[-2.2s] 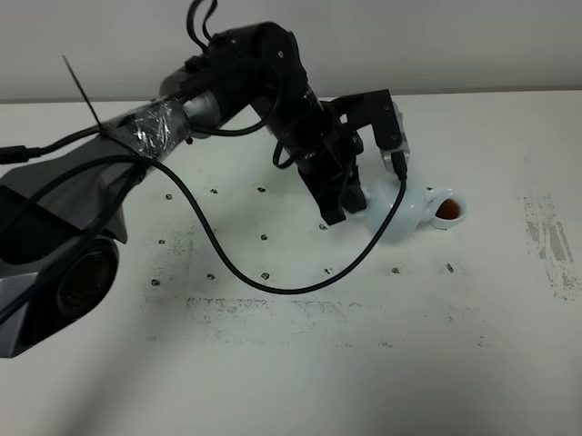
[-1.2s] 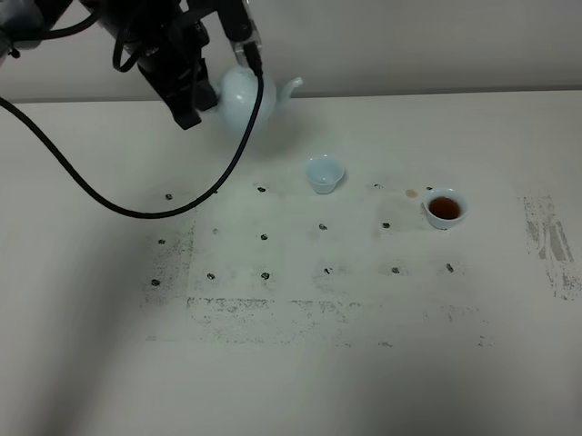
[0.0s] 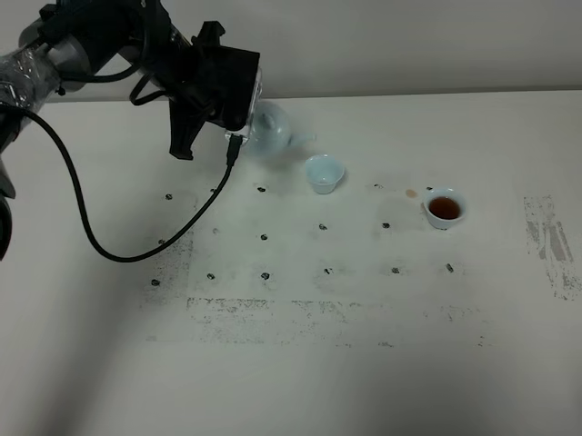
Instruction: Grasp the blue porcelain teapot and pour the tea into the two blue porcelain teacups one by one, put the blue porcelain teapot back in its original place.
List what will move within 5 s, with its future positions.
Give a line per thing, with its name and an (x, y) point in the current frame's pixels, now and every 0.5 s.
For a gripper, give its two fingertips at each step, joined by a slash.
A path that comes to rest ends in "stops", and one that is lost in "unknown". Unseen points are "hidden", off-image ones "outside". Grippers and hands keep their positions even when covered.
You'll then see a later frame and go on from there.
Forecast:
pale blue porcelain teapot: (265, 130) (282, 124) (287, 123) (288, 124) (287, 125) (284, 125) (281, 123) (279, 123) (279, 124) (276, 131) (269, 118)
black robot gripper: (226, 122)/(232, 114) (245, 110)/(251, 103) (253, 105)/(258, 98) (257, 102)/(263, 95) (257, 102)/(262, 94) (255, 100)/(260, 93) (253, 98)/(258, 90) (252, 96)/(257, 89) (250, 99)/(256, 92) (244, 112)/(249, 104) (231, 120)/(236, 111)

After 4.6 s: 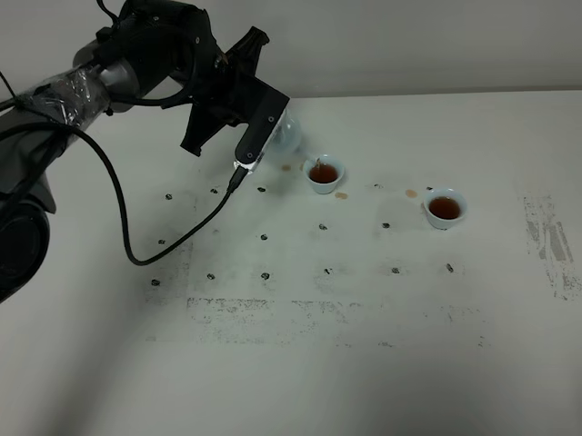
pale blue porcelain teapot: (276, 132) (269, 116) (272, 169) (291, 196) (299, 218) (299, 226) (274, 191) (227, 165) (235, 165) (240, 163) (251, 175)
black robot gripper: (243, 114)/(248, 105) (230, 121)/(234, 111) (233, 172)/(237, 163) (252, 199)/(257, 190) (261, 221)/(265, 212) (261, 230)/(265, 221) (236, 200)/(239, 191) (194, 183)/(191, 174) (206, 186)/(202, 177) (214, 185)/(209, 176) (226, 193)/(221, 184)

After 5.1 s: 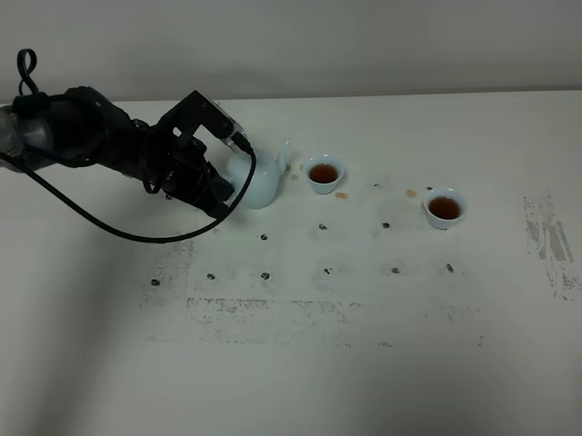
black robot gripper: (229, 195)/(224, 186) (229, 189)/(224, 180) (235, 190)/(229, 181) (242, 194)/(224, 177) (250, 195)/(210, 159) (229, 133)/(193, 110) (159, 111)/(150, 89) (56, 129)/(62, 98) outside outside outside

